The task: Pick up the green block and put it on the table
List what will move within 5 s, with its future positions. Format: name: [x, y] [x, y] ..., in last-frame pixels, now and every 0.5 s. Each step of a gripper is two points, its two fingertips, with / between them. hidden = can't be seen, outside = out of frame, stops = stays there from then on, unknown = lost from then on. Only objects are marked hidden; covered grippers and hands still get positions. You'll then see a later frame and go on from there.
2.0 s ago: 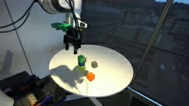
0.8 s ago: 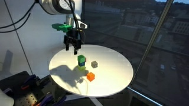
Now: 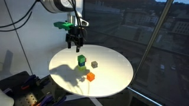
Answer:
gripper: [77, 52]/[70, 49] [77, 52]/[70, 49] [77, 52]/[70, 49] [77, 52]/[70, 49] [77, 52]/[70, 49] [77, 52]/[70, 49] [77, 52]/[70, 49] [79, 51]/[71, 48] [82, 50]/[74, 47] [85, 48]/[78, 45] [87, 49]/[82, 46]

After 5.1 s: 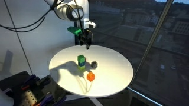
green block: [82, 59] [82, 59] [82, 59] [82, 59] [82, 59] [82, 59] [82, 59] [83, 59] [84, 56] [83, 51] [82, 47]
gripper: [87, 49]/[82, 46] [85, 50]/[80, 47] [84, 53]/[80, 49] [84, 56]/[79, 52] [84, 59]/[79, 55] [84, 60]/[79, 56] [83, 60]/[80, 58] [84, 60]/[81, 57] [86, 57]/[83, 54] [85, 52]/[82, 50] [84, 48]/[81, 46]

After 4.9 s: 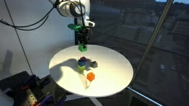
green block: [83, 48] [79, 46] [74, 46] [71, 45] [71, 45] [69, 45] [67, 45] [67, 47] [66, 51] [66, 55] [66, 58]
gripper: [84, 48]/[81, 46] [81, 47]/[77, 46] [75, 46]/[72, 45] [73, 46]/[69, 44] [73, 46]/[69, 44] [72, 45]/[67, 44] [69, 45]/[65, 44] [69, 47]/[65, 46] [69, 51]/[65, 50] [67, 55]/[64, 54] [68, 59]/[64, 58]

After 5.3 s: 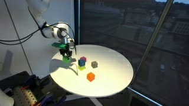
green block: [66, 59] [69, 62] [69, 62] [69, 62] [69, 62] [69, 62] [69, 63] [69, 64] stops
gripper: [68, 60]/[65, 59] [70, 62]/[67, 61] [71, 62]/[68, 61] [71, 63]/[67, 61] [71, 63]/[67, 62] [71, 63]/[67, 62] [71, 63]/[67, 62] [71, 64]/[67, 63] [72, 65]/[68, 64] [73, 65]/[67, 63] [73, 65]/[67, 64]

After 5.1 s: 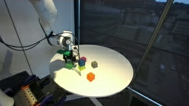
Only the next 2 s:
gripper: [73, 65]/[67, 63] [74, 59]/[67, 58] [74, 55]/[67, 53] [74, 53]/[68, 50] [73, 52]/[67, 49]

